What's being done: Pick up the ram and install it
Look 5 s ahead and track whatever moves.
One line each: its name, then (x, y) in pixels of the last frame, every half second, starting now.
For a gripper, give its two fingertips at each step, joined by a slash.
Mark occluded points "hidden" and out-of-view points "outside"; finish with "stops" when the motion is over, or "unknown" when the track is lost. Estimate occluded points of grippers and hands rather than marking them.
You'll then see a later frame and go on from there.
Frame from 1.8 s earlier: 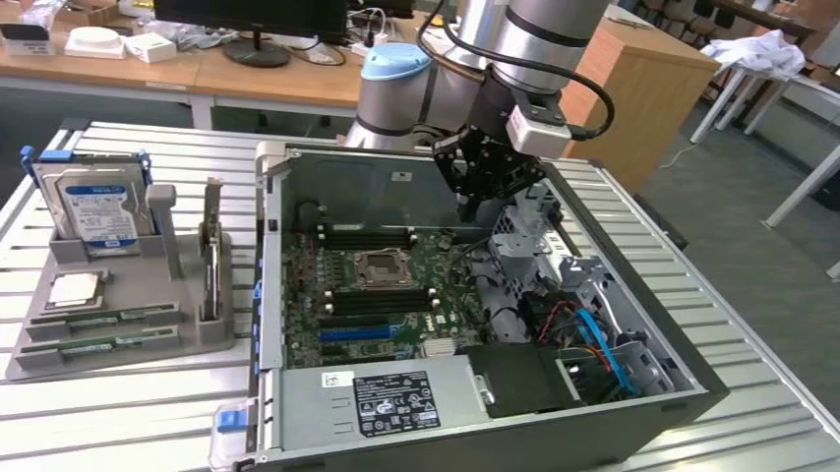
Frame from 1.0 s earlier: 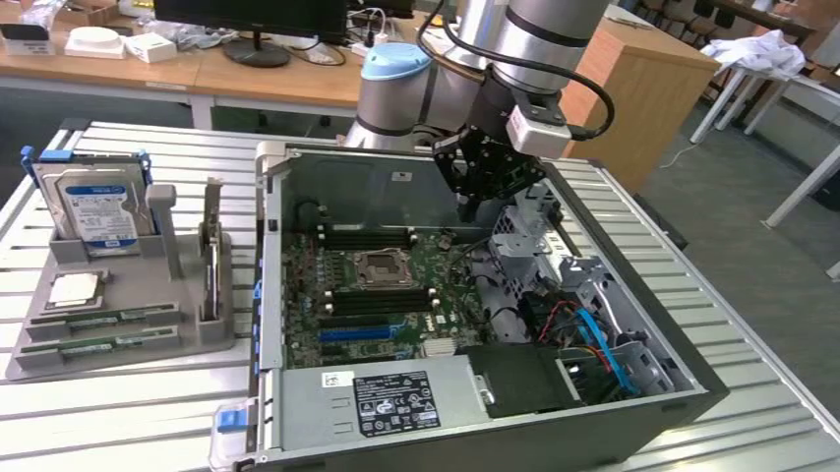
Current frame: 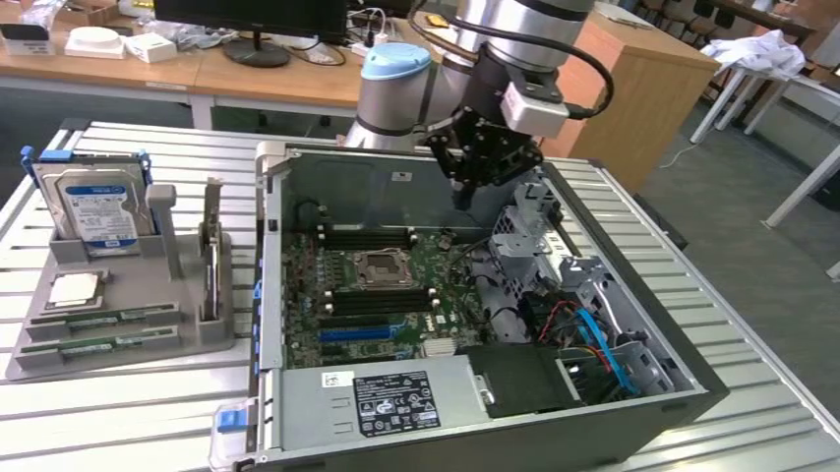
gripper: (460, 205)/(460, 205) (441, 204)/(442, 204) (422, 204)/(422, 204) (402, 203)/(403, 203) (382, 202)/(383, 202) (362, 202)/(362, 202) (340, 201)/(340, 201) (318, 200)/(318, 201) (295, 200)/(295, 200) (271, 199)/(272, 199) (247, 198)/(247, 198)

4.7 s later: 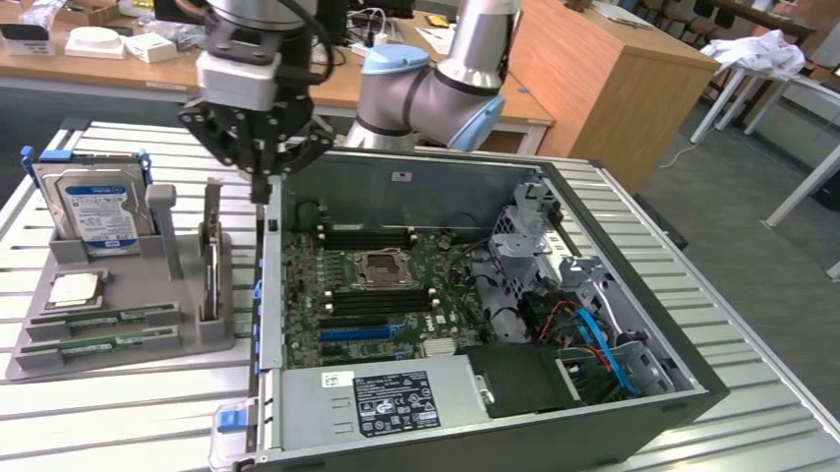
gripper: (262, 199)/(262, 199) (237, 198)/(237, 198) (212, 197)/(212, 197) (185, 196)/(186, 196) (158, 195)/(158, 195) (130, 195)/(130, 195) (123, 194)/(123, 194) (123, 194)/(123, 194) (107, 194)/(107, 194) stops

